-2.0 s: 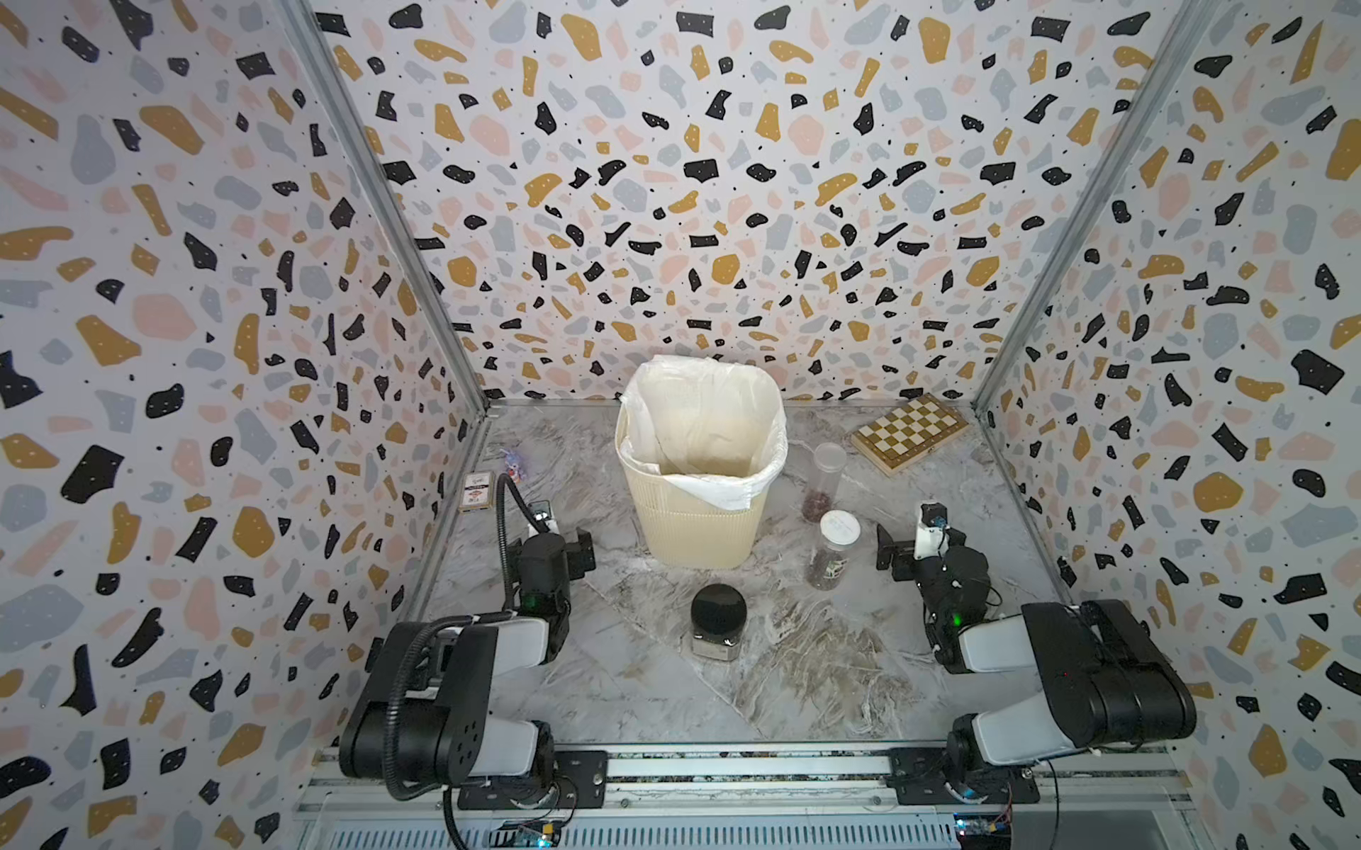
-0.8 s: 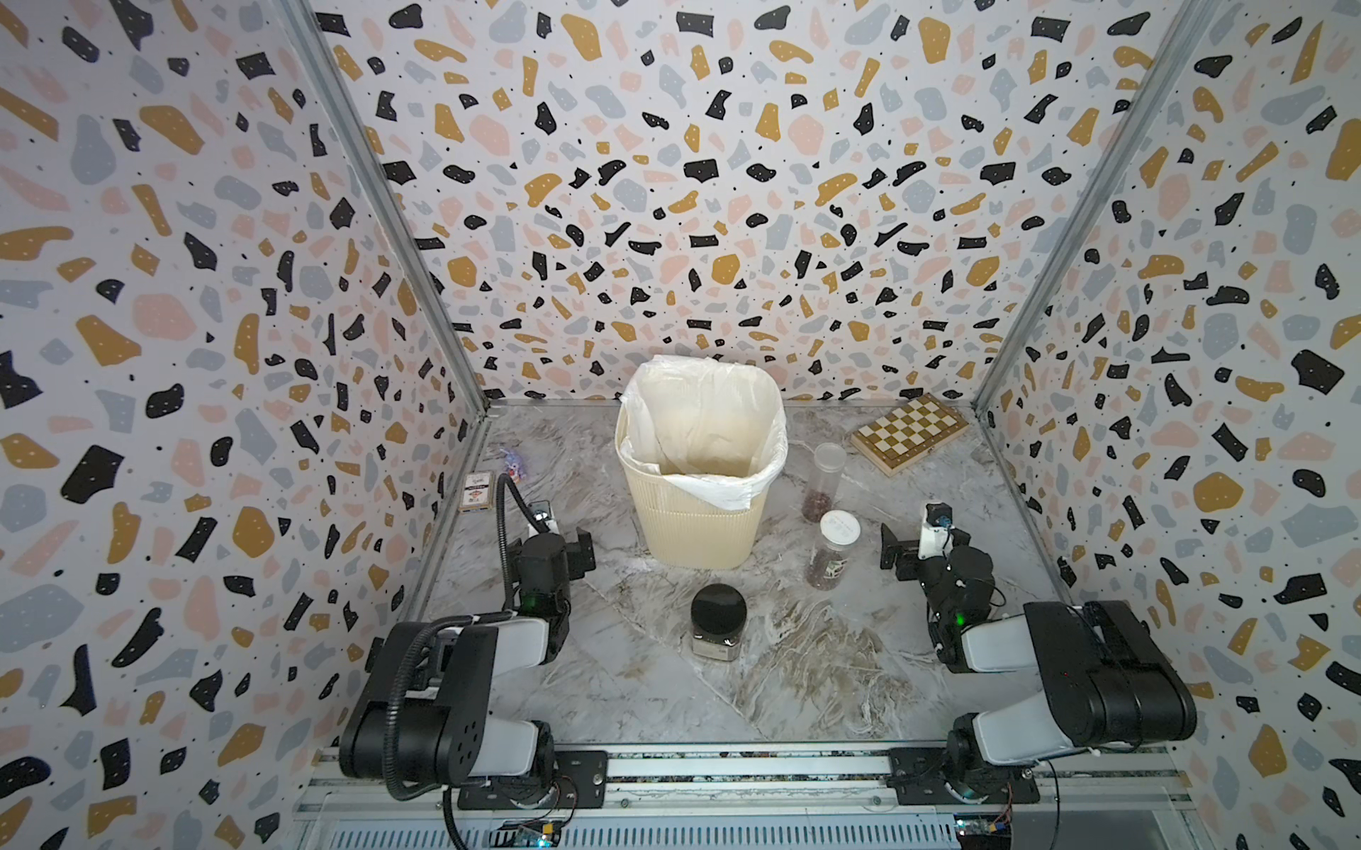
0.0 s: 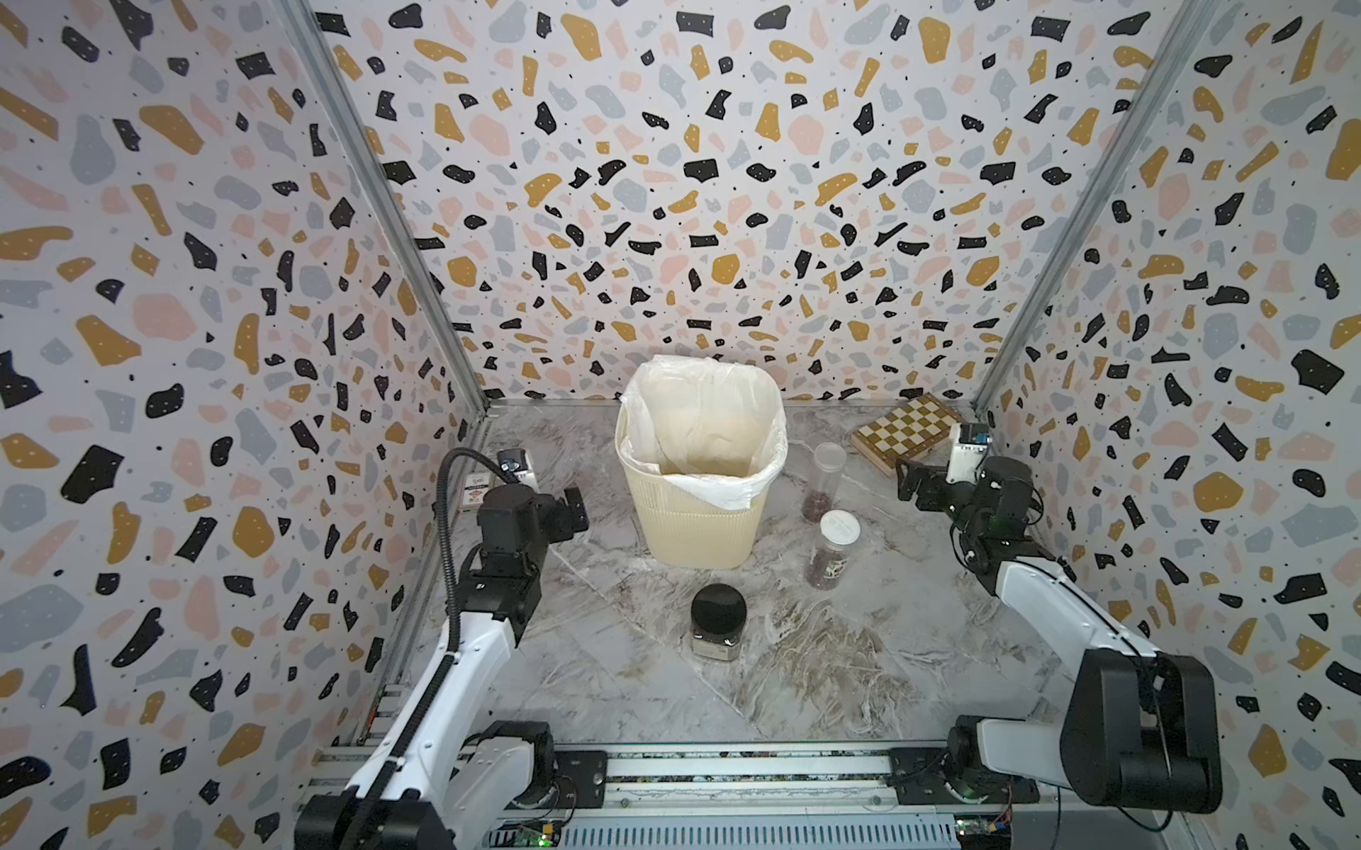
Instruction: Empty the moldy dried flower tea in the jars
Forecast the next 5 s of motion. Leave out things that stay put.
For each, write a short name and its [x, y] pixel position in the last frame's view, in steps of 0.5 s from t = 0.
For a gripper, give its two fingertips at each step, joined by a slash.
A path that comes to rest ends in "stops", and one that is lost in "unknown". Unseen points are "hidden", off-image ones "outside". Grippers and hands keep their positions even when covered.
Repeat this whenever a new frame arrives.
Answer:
clear labeled jar of dried flower tea: [717, 629] [717, 629] [717, 629] [717, 629] [715, 629] [715, 625] [720, 612] [751, 607] [766, 609] stops
black jar lid: [719, 608] [719, 608] [719, 608] [719, 608] [715, 608] [715, 601] [725, 587] [761, 579] [778, 577] stops
left gripper: [564, 497]/[576, 489] [579, 531]/[599, 533] [587, 552]/[610, 557] [589, 559]/[612, 565] [591, 561]/[615, 567] [591, 561]/[617, 567] [607, 563]/[633, 571] [650, 566]/[677, 582] [684, 571]/[709, 597] [707, 578]/[729, 615] [731, 584]/[749, 633]
right gripper: [899, 493]/[902, 463] [797, 528]/[831, 511] [737, 625]/[771, 601] [715, 652]/[746, 623] [700, 640]/[734, 608] [695, 620]/[732, 591] [708, 610]/[740, 578] [747, 601]/[771, 563] [766, 598]/[783, 557] stops

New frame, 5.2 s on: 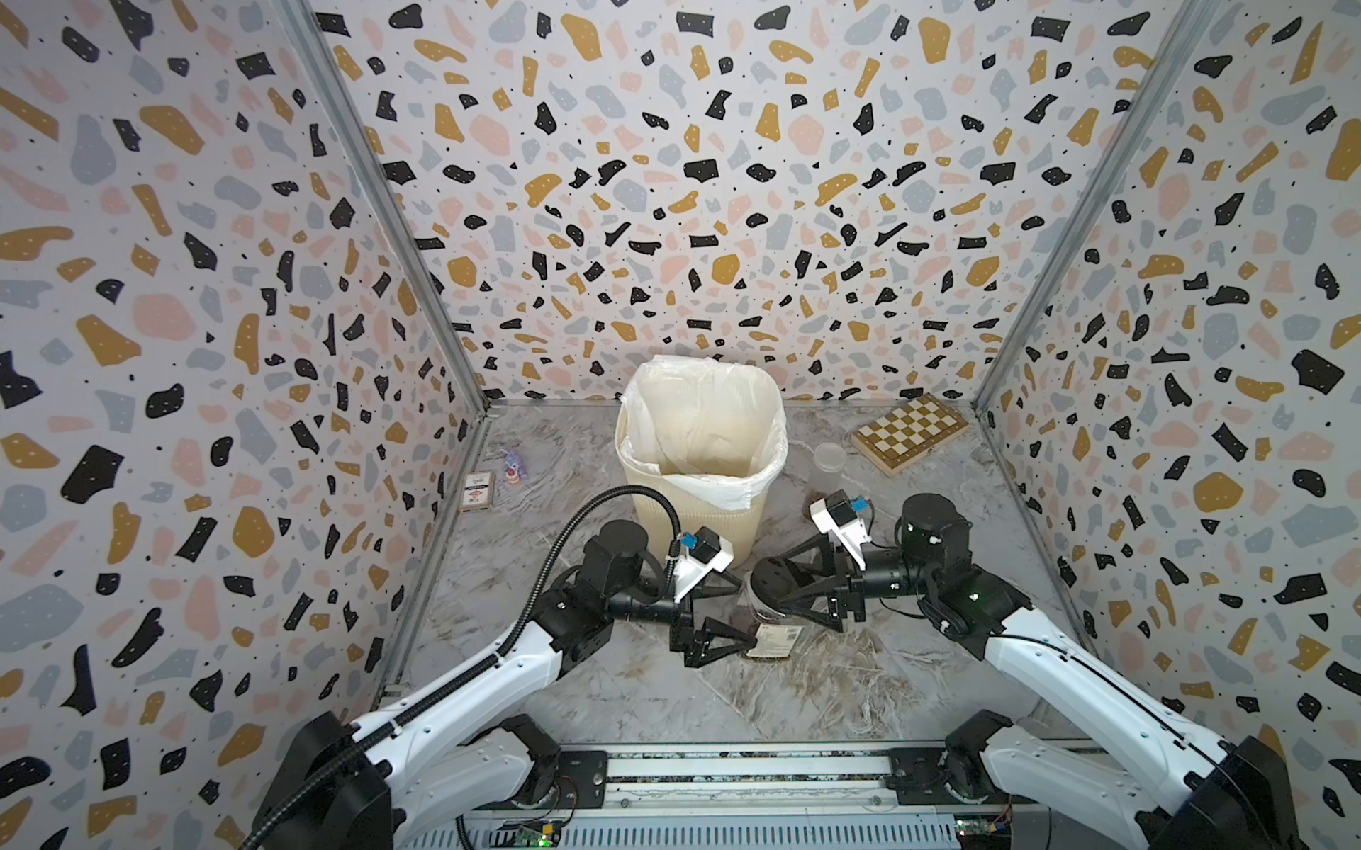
clear labeled jar of dried flower tea: [766, 620] [760, 614] [753, 609] [742, 604] [728, 599] [715, 593] [711, 589] [709, 598] [721, 623] [709, 604] [705, 599]
black jar lid: [776, 582] [771, 576] [765, 570] [755, 566] [744, 560] [734, 555] [729, 551] [729, 559] [742, 583] [732, 564] [727, 559]
left gripper: [740, 586]/[757, 640] [735, 586]/[757, 635] [730, 581]/[760, 629] [725, 578]/[756, 620] [718, 579]/[748, 612] [710, 580]/[740, 603] [707, 578]/[735, 598] [703, 585]/[734, 609] [709, 603]/[741, 638] [702, 590]/[732, 618] [699, 586]/[729, 613]
right gripper: [770, 603]/[774, 559] [768, 596]/[769, 552] [763, 589]/[764, 547] [749, 585]/[756, 545] [732, 578]/[748, 542] [715, 572]/[740, 540] [710, 568]/[735, 535] [714, 579]/[738, 541] [735, 614]/[751, 562] [721, 591]/[741, 547] [716, 585]/[737, 542]

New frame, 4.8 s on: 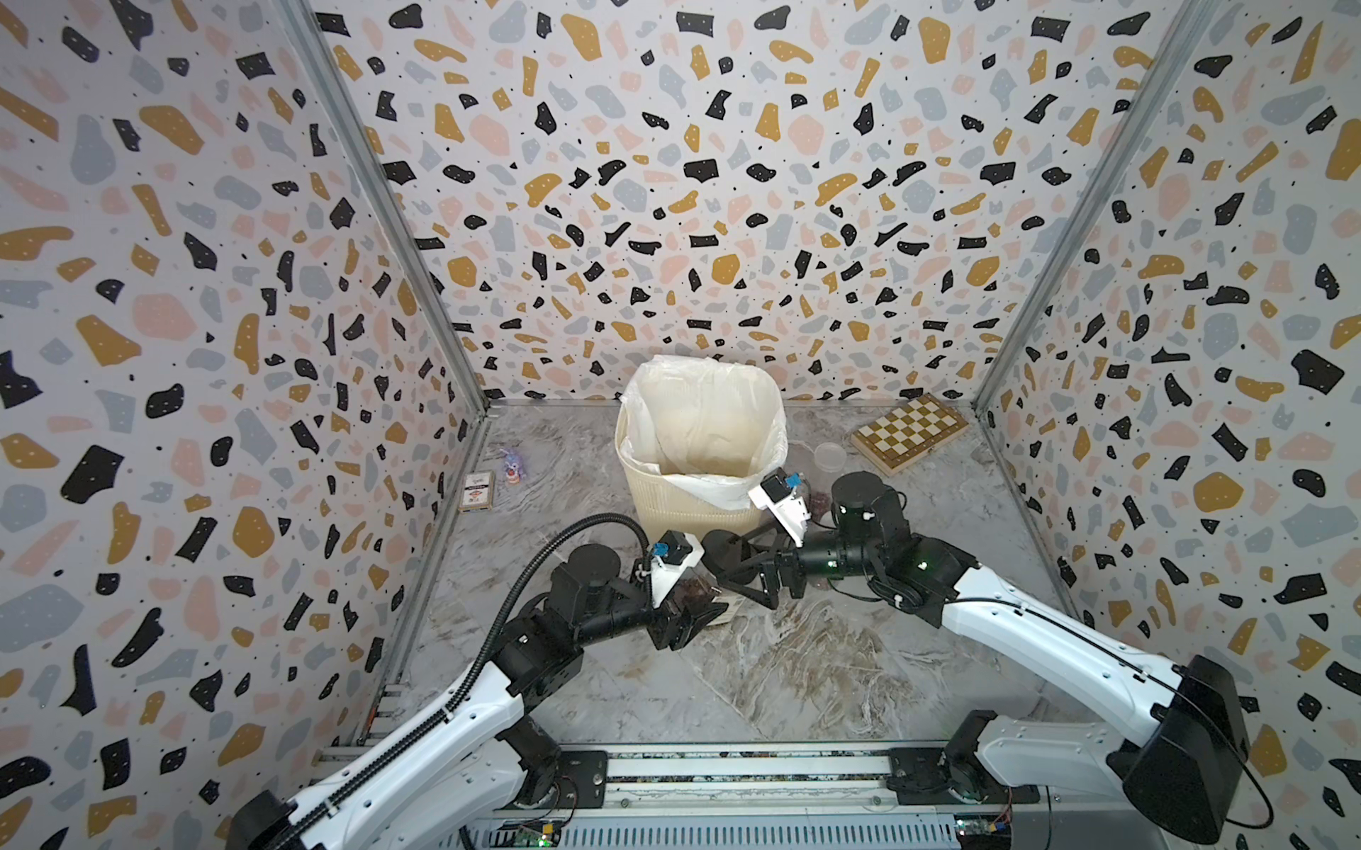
clear labeled jar of dried flower tea: [702, 593] [710, 607] [717, 623] [708, 609] [699, 598] [698, 602] [714, 633] [716, 636] [702, 610] stops
black jar lid: [725, 552] [731, 568] [739, 584] [730, 569] [723, 557] [723, 563] [742, 593] [745, 597] [729, 571] stops
left gripper: [698, 582]/[727, 606] [701, 593]/[732, 623] [705, 604]/[737, 640] [700, 594]/[730, 624] [695, 587]/[725, 611] [694, 590]/[725, 616] [704, 607]/[733, 649] [705, 609]/[733, 652] [695, 592]/[725, 623] stops
right gripper: [712, 578]/[736, 538] [722, 596]/[739, 548] [732, 614]/[746, 562] [719, 596]/[739, 549] [708, 583]/[733, 540] [708, 585]/[731, 543] [736, 622]/[733, 568] [740, 626]/[733, 571] [714, 592]/[728, 548] [707, 583]/[725, 542] [715, 591]/[727, 547]

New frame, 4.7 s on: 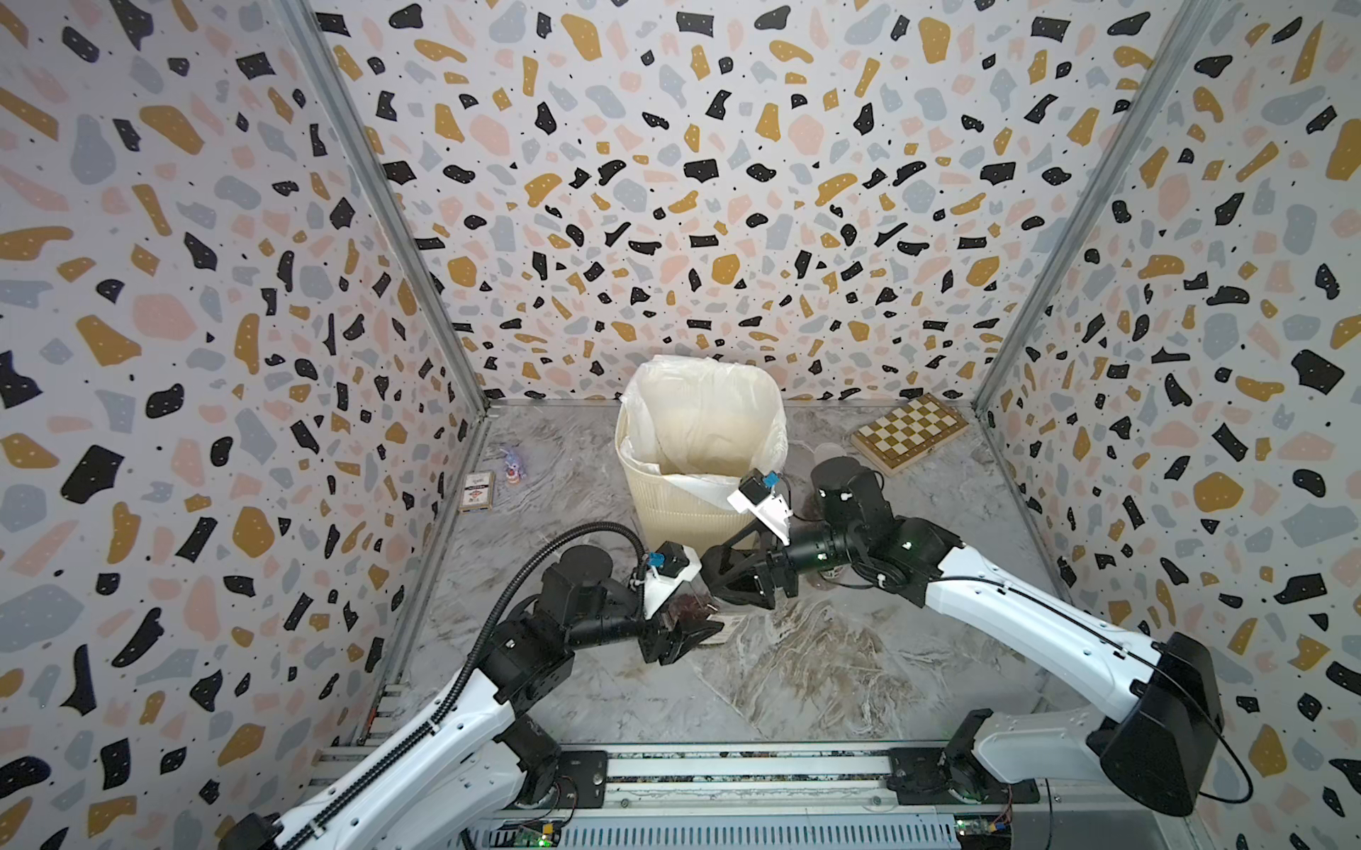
clear labeled jar of dried flower tea: [695, 603] [700, 604] [705, 605] [694, 597] [694, 606] [708, 636] [712, 640] [701, 610] [688, 594] [685, 591] [703, 619]
black jar lid: [727, 567] [731, 569] [735, 571] [722, 559] [721, 568] [738, 601] [744, 604] [730, 576] [716, 558] [712, 555] [733, 583]
left gripper: [691, 591]/[723, 625] [694, 591]/[725, 627] [697, 591]/[727, 629] [689, 583]/[718, 612] [688, 590]/[718, 620] [698, 612]/[725, 656] [700, 613]/[726, 659] [691, 594]/[721, 631] [682, 582]/[712, 611] [680, 580]/[710, 608] [693, 600]/[722, 641]
right gripper: [710, 589]/[725, 546] [718, 592]/[728, 548] [726, 596]/[731, 550] [704, 575]/[725, 540] [709, 585]/[722, 546] [740, 632]/[726, 574] [746, 640]/[731, 577] [722, 609]/[728, 556] [699, 583]/[722, 543] [693, 569]/[719, 535] [726, 611]/[734, 558]

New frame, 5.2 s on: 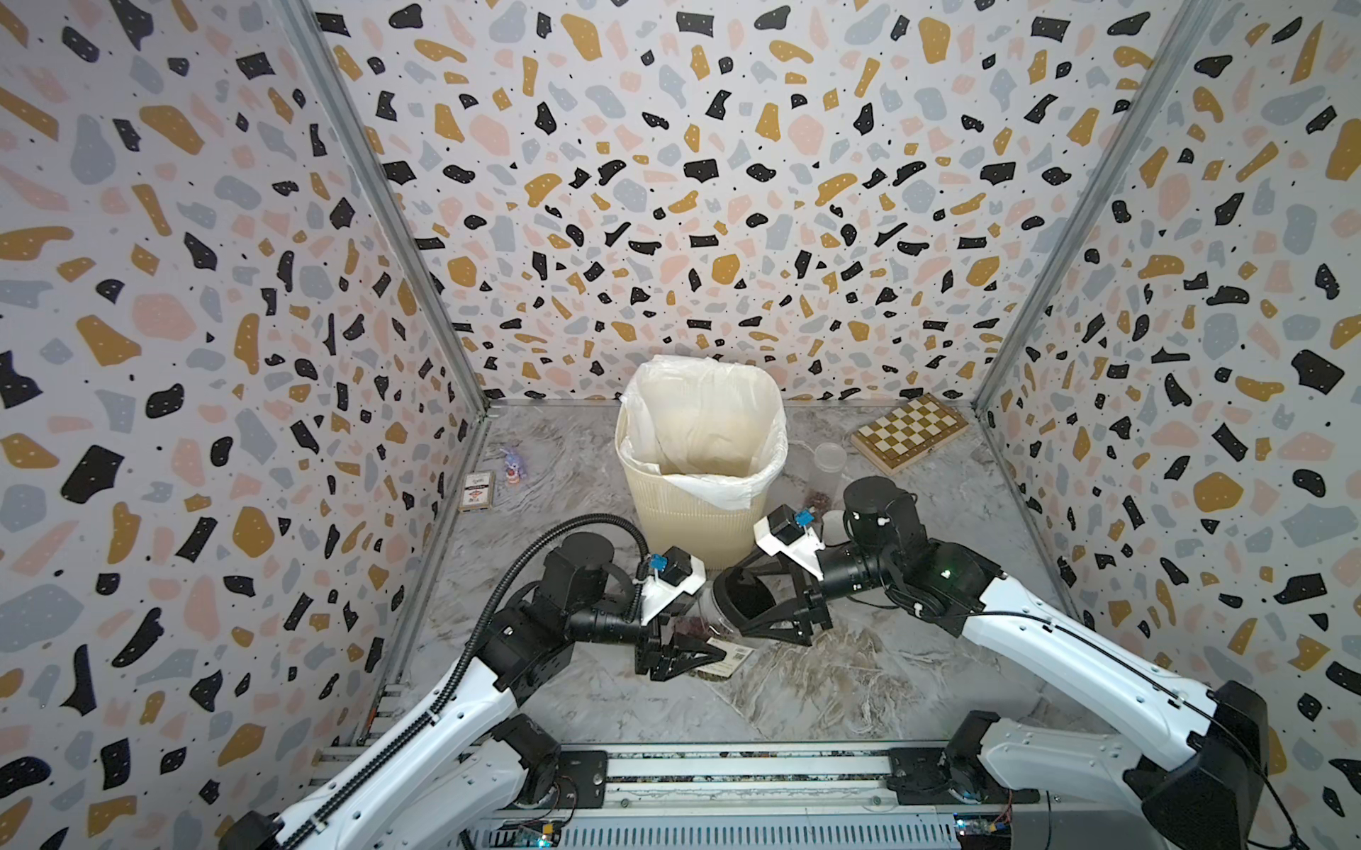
clear labeled jar of dried flower tea: [710, 631] [707, 623] [704, 615] [704, 604] [708, 597] [719, 586] [735, 569] [747, 557] [758, 545] [760, 537] [763, 530]
black jar lid: [742, 595] [798, 534] [855, 488] [889, 531] [899, 547] [899, 552] [899, 552] [899, 552] [899, 552] hidden hidden
left gripper: [698, 608]/[727, 654] [693, 605]/[721, 649] [689, 602]/[717, 642] [692, 591]/[720, 628] [698, 584]/[724, 620] [709, 575]/[733, 610] [727, 562]/[748, 593] [737, 552]/[758, 580] [747, 544]/[768, 568] [748, 536]/[770, 562] [748, 528]/[772, 555]
right gripper: [740, 629]/[740, 567] [793, 557]/[801, 514] [848, 503]/[862, 475] [877, 544]/[880, 514] [884, 557]/[886, 524] [889, 546]/[885, 508] [882, 531]/[868, 486] [822, 560]/[823, 511] [780, 579]/[791, 527] [767, 576]/[781, 527] [754, 572]/[770, 527]

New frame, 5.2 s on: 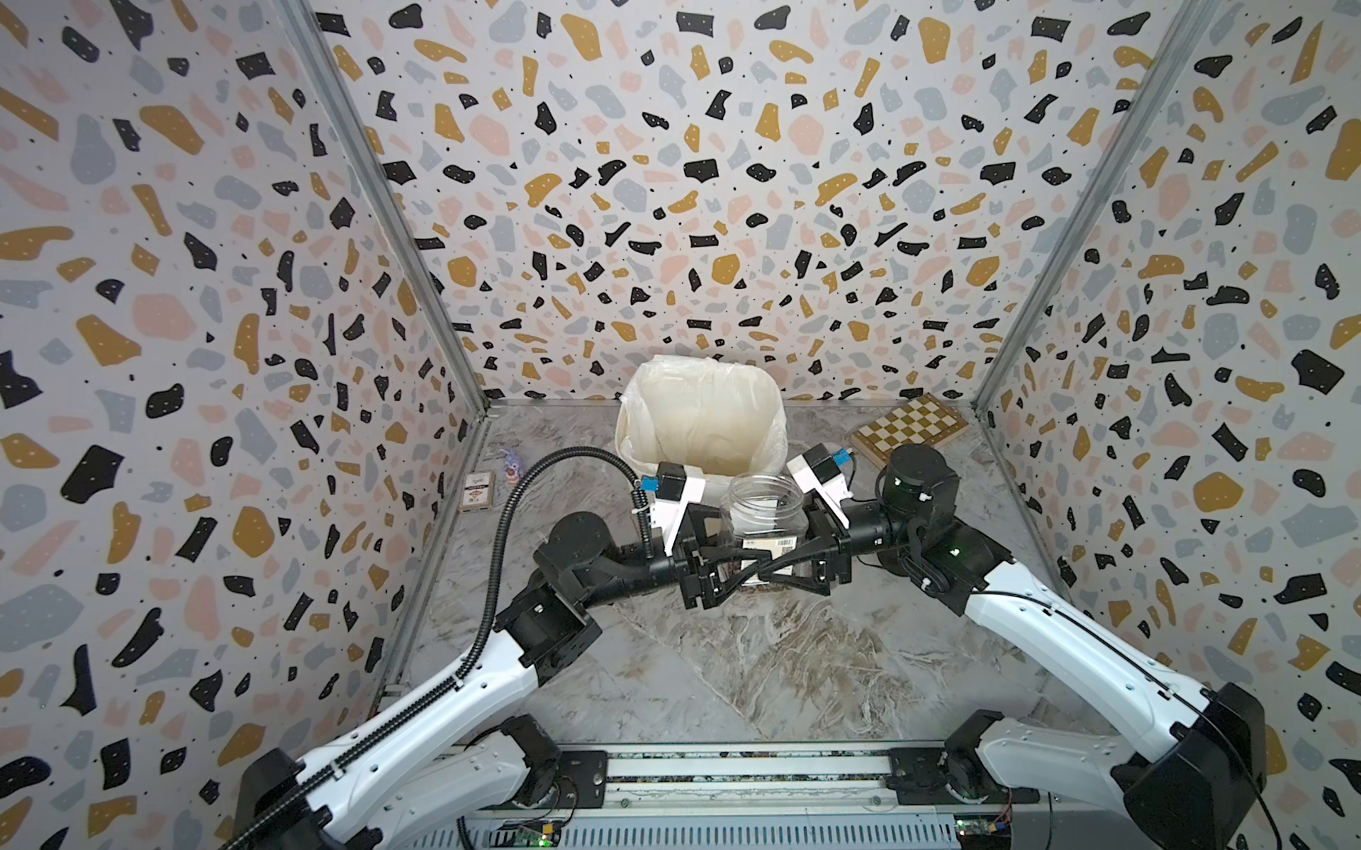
clear labeled jar of dried flower tea: [763, 529] [760, 530] [765, 522] [762, 507] [757, 528] [753, 538] [746, 545] [744, 546] [747, 535] [765, 500] [757, 423]
left gripper: [749, 527]/[772, 555] [738, 514]/[768, 551] [717, 496]/[749, 532] [682, 468]/[714, 486] [716, 499]/[723, 509] [718, 510]/[722, 518] [713, 511]/[717, 518] [710, 515]/[712, 523] [711, 509]/[713, 517] [721, 478]/[723, 486] [718, 409]/[720, 418]
right gripper: [753, 572]/[770, 527] [749, 571]/[766, 529] [755, 562]/[773, 527] [751, 543]/[778, 517] [743, 562]/[778, 533] [739, 569]/[777, 538] [735, 568]/[773, 540] [733, 573]/[774, 540] [739, 573]/[787, 525] [776, 526]/[821, 493] [811, 442]/[850, 424]

